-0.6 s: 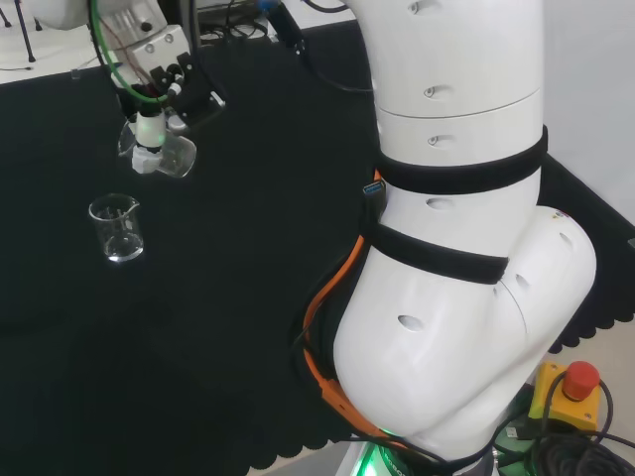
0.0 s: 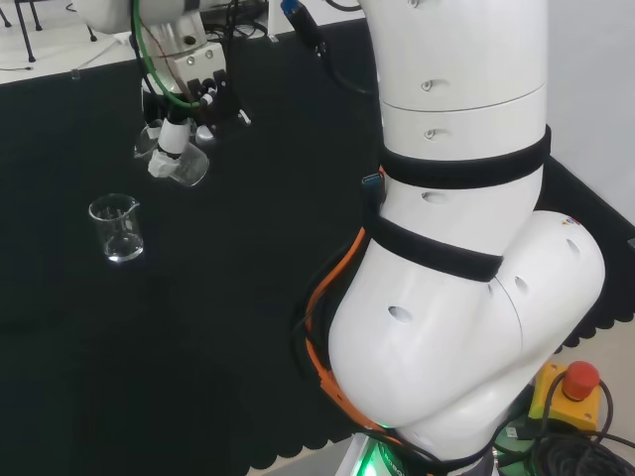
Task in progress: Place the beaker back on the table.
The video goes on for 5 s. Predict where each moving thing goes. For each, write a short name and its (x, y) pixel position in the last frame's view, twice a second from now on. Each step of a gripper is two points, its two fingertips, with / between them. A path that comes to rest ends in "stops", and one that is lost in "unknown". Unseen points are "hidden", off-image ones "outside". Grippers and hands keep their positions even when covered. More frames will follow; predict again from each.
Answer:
clear glass beaker: (173, 156) (172, 163) (172, 172) (172, 181) (172, 191) (170, 195) (170, 197) (173, 199) stops
robot gripper: (158, 170)/(153, 133) (158, 176)/(157, 140) (159, 182)/(160, 148) (159, 191)/(162, 157) (159, 200)/(163, 167) (156, 203)/(163, 170) (156, 205)/(163, 172) (160, 207)/(167, 174) (165, 207)/(169, 172) (170, 205)/(169, 168) (170, 201)/(161, 157)

